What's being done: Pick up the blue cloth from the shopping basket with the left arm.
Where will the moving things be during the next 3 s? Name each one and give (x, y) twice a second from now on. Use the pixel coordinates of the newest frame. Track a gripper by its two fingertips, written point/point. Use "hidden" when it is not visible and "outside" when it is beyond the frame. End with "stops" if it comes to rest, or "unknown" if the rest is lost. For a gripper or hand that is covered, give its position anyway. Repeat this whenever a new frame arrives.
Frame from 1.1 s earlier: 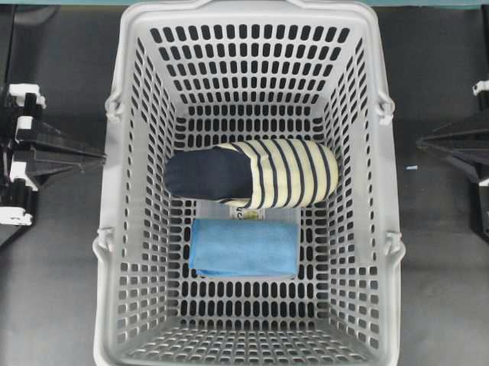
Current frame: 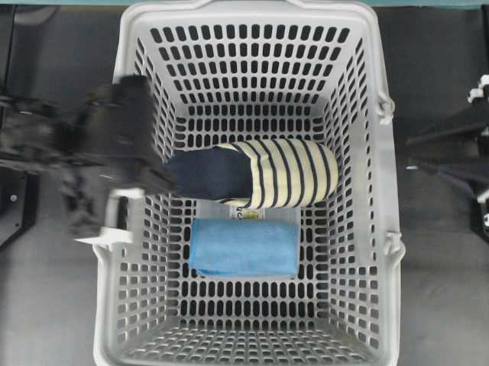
blue cloth: (244, 248) (244, 248) (244, 248) (244, 247) (244, 247) (235, 239) (223, 230)
left gripper: (177, 183)/(176, 190) (231, 173)/(216, 241) (238, 210)/(230, 276) (239, 222)/(234, 265) (241, 233)/(237, 255) (234, 228)/(231, 240) (224, 215)/(222, 226)
right gripper: (407, 141)/(409, 162) (404, 126)/(409, 175) (403, 127)/(408, 175) (403, 127)/(409, 175) (403, 127)/(409, 175) (403, 126)/(410, 174) (404, 124)/(410, 173)

